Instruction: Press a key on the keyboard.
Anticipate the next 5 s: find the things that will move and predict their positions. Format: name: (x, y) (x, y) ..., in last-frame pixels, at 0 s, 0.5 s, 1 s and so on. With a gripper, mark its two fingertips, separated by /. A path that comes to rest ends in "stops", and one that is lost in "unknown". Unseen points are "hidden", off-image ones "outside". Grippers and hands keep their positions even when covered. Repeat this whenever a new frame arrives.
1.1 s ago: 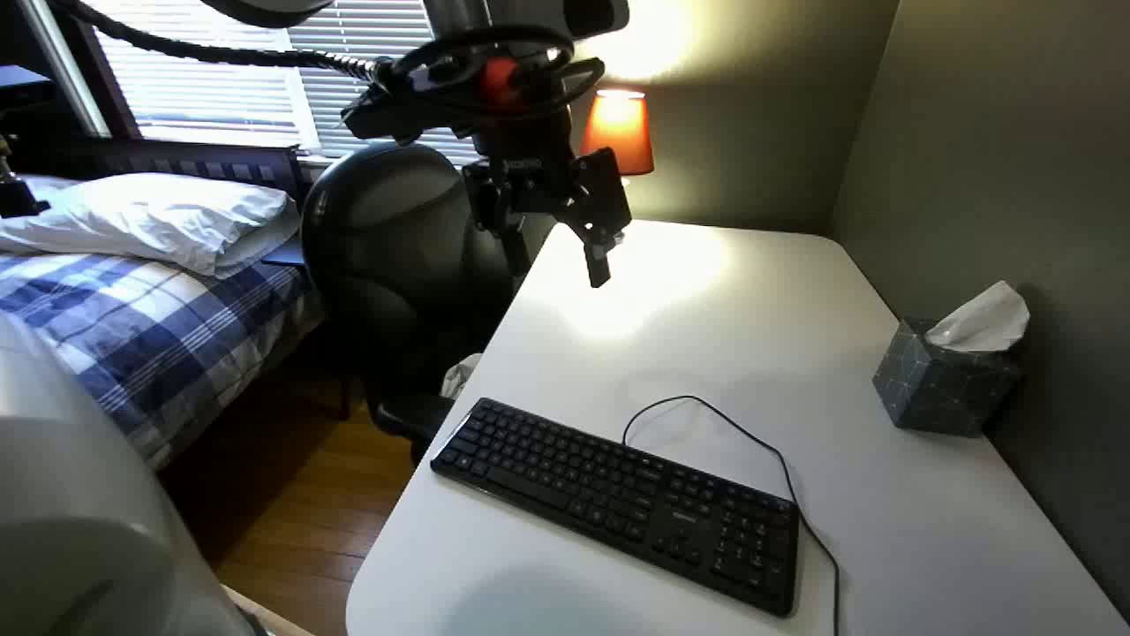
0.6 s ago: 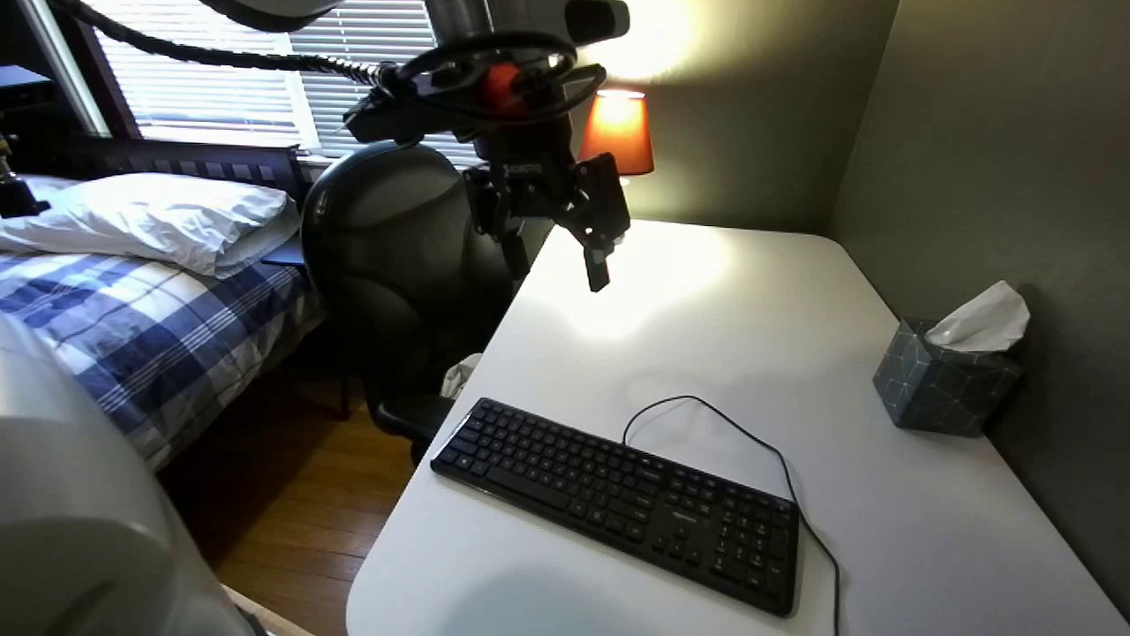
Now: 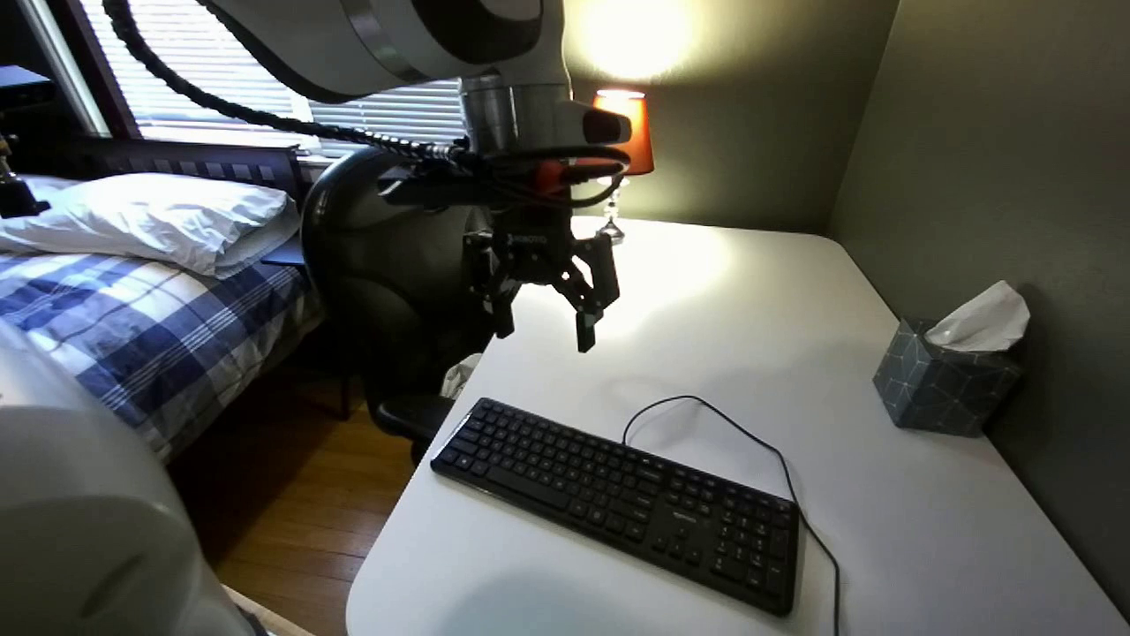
gripper: (588, 347)/(512, 336) (592, 384)/(517, 373) (587, 412)/(518, 395) (570, 441)/(532, 427) (555, 451)/(554, 451) (556, 450)/(555, 450) (558, 452)/(557, 451) stops

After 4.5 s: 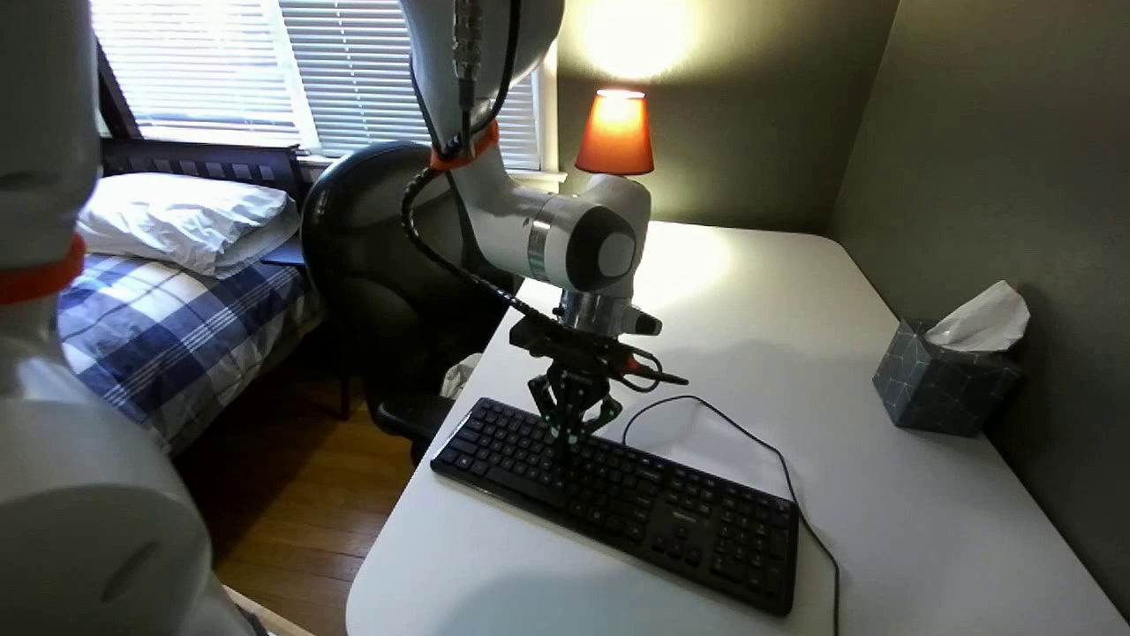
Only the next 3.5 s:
gripper: (563, 457)/(562, 456) (563, 457)/(563, 457) (563, 457)/(563, 457) (565, 454)/(565, 454) (575, 451)/(556, 443) (594, 442)/(542, 422) (598, 436)/(538, 414) (601, 431)/(540, 407)

